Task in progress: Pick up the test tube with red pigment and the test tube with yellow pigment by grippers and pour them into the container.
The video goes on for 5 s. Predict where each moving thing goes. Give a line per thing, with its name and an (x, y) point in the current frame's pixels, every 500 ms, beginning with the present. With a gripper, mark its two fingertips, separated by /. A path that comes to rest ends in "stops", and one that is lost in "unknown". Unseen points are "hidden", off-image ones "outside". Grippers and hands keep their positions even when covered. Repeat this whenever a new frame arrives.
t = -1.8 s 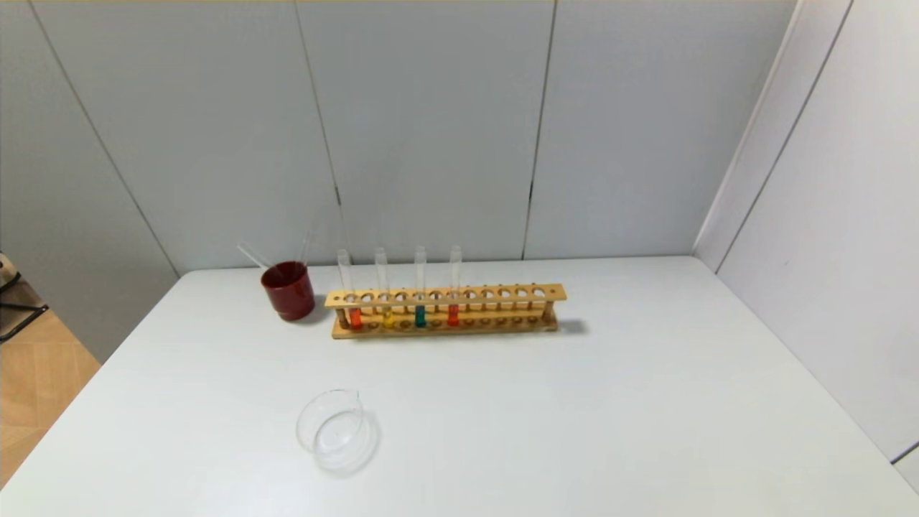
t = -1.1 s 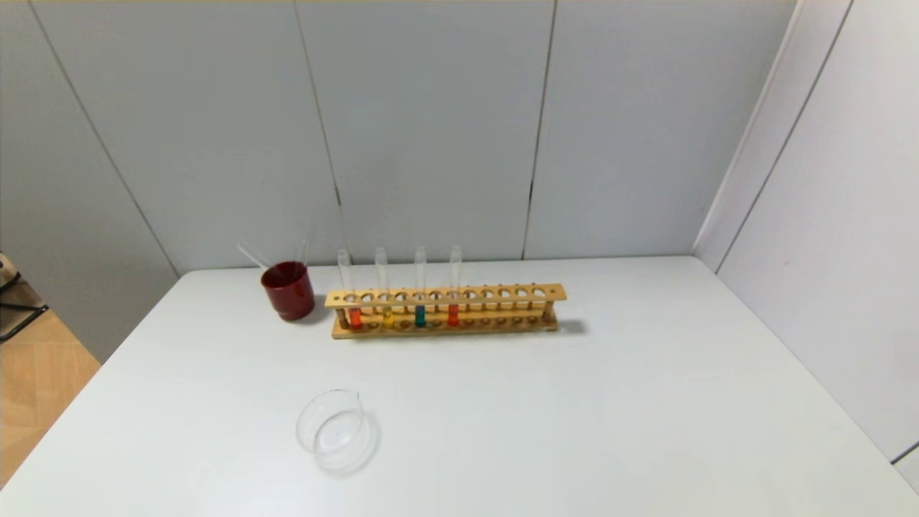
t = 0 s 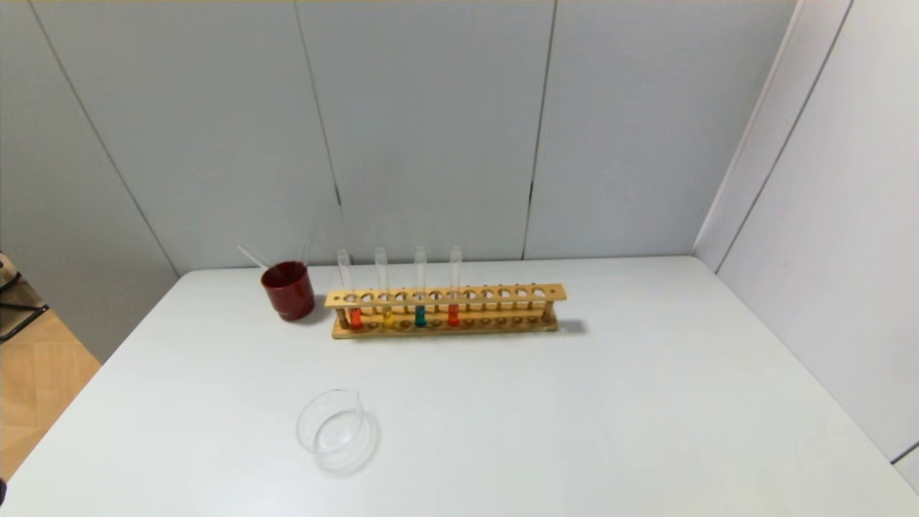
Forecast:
robot's left gripper: outside (51, 245)/(147, 261) (194, 229)/(264, 237) (250, 257)/(310, 266) (270, 257)/(326, 267) (285, 268)/(339, 279) (296, 269)/(349, 281) (309, 268)/(359, 280) (315, 265)/(364, 276) (331, 269)/(362, 276) (344, 270)/(352, 272)

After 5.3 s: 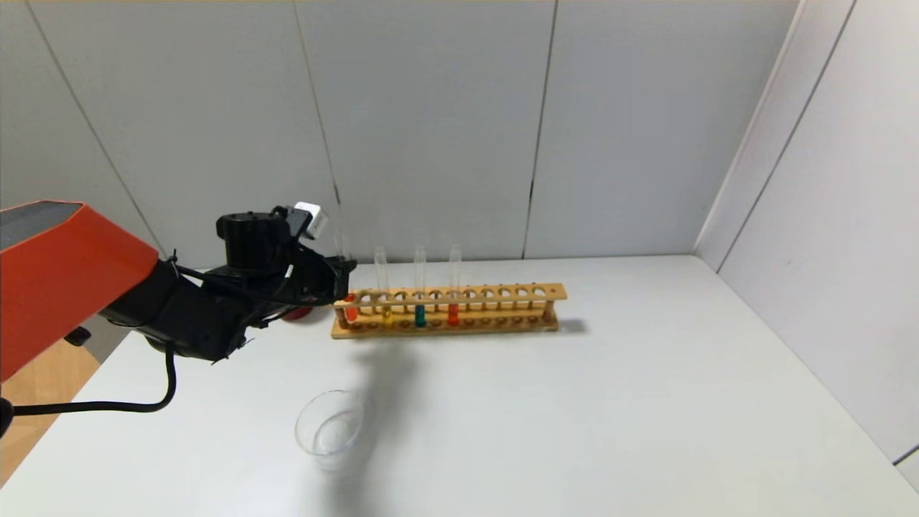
test tube with red liquid: (346, 277) (316, 263) (287, 248) (251, 244) (219, 266) (196, 272) (178, 286) (176, 299) (180, 307) (186, 314) (195, 320)
robot's left gripper: (344, 253)/(351, 255) (323, 213)/(331, 216) (289, 203)/(298, 206) (251, 218)/(260, 223) (227, 236)/(235, 244) (208, 249)/(217, 258) (180, 271)/(185, 283) (190, 291)/(193, 305) (193, 296)/(194, 309) (201, 306)/(201, 320) (213, 313)/(210, 326)

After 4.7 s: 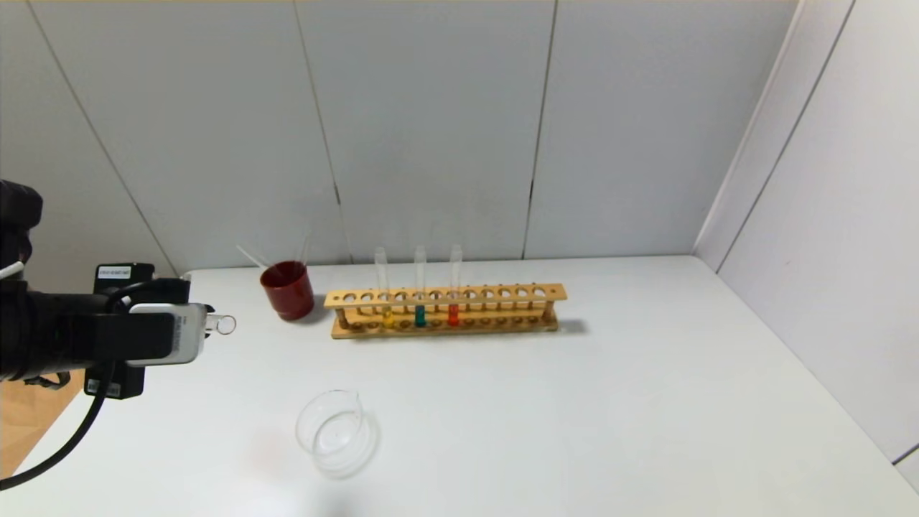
test tube with red liquid: (189, 317) (198, 321) (204, 324) (209, 325) (216, 326) (231, 320) (245, 314) (257, 313) (267, 320) (277, 327) (279, 328)
robot's left gripper: (206, 308)/(205, 322) (218, 314)/(216, 328) (224, 318)/(220, 330) (225, 320)/(220, 332) (234, 325)/(228, 336) (245, 317)/(239, 328) (249, 323)/(243, 333) (282, 313)/(277, 323) (287, 321)/(281, 330) (290, 323)/(284, 333) (292, 326)/(286, 335)

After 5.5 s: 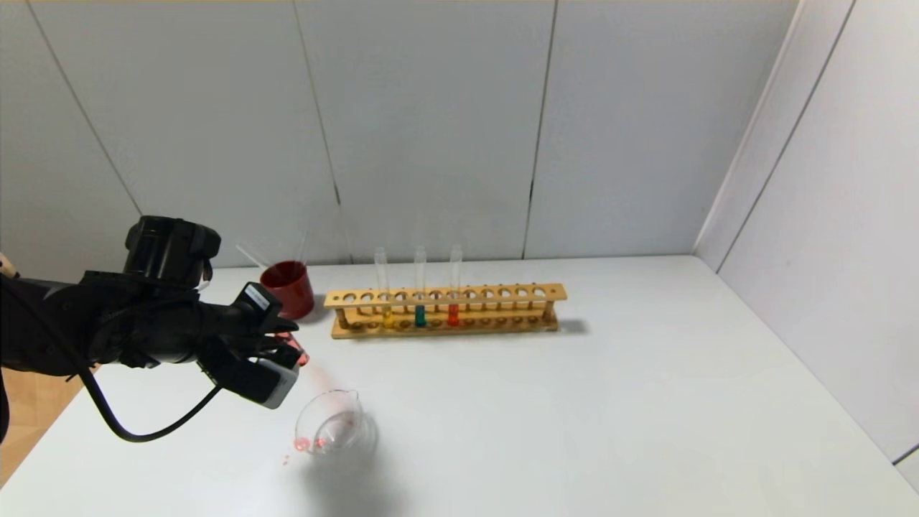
test tube with red liquid: (280, 329) (280, 329) (280, 328) (285, 324) (288, 322) (289, 320) (290, 319) stops
robot's left gripper: (292, 325)/(286, 334) (292, 325)/(286, 334) (293, 325)/(287, 333) (297, 326)/(291, 334) (301, 324)/(294, 332) (304, 320)/(297, 328) stops

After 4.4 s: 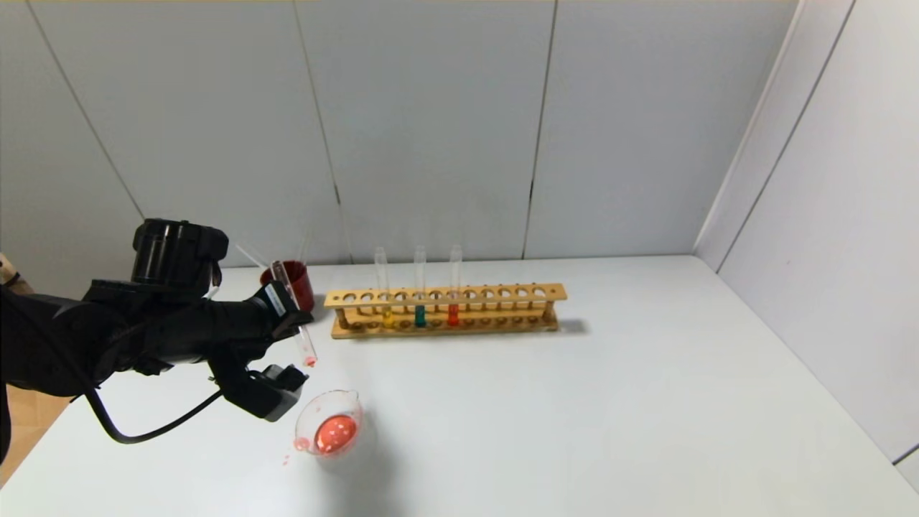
test tube with red liquid: (293, 314) (293, 314) (294, 313) (294, 313) (293, 312) (295, 310) (299, 308) (297, 309) (280, 300) (251, 271) (243, 238)
robot's left gripper: (307, 316)/(300, 323) (307, 316)/(300, 323) (306, 315)/(300, 322) (307, 316)/(300, 323) (305, 315)/(297, 321) (305, 316)/(298, 322) (312, 315)/(304, 320) (311, 316)/(303, 322) (294, 299)/(288, 307) (258, 257)/(258, 268) (252, 216)/(260, 224)

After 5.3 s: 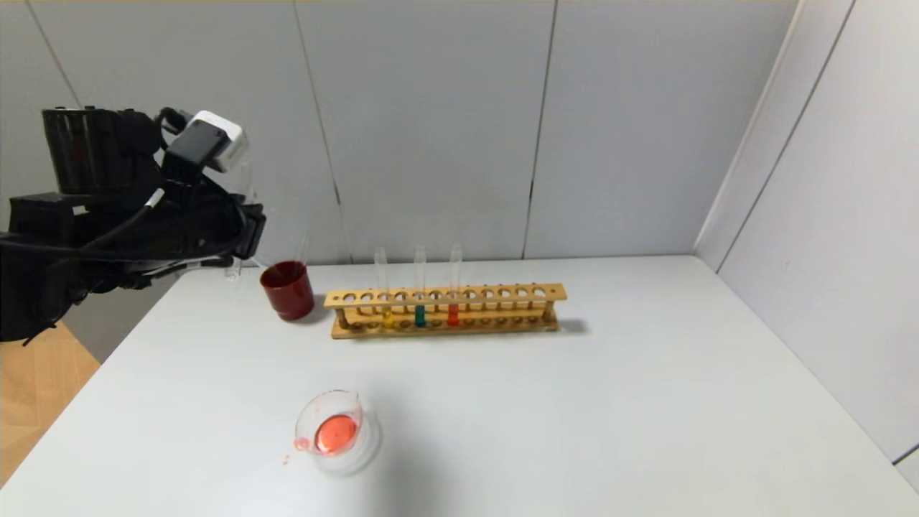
test tube with red liquid: (241, 220) (224, 209) (243, 217) (260, 227) (267, 238) (275, 248) (282, 257) (286, 260) (290, 263) stops
robot's left gripper: (242, 195)/(253, 200) (217, 184)/(229, 185) (245, 201)/(254, 201) (256, 204)/(265, 205) (267, 215)/(276, 215) (273, 226)/(281, 227) (265, 226)/(292, 228) (242, 211)/(297, 214) (216, 190)/(279, 196) (227, 233)/(293, 243) (238, 251)/(304, 261)

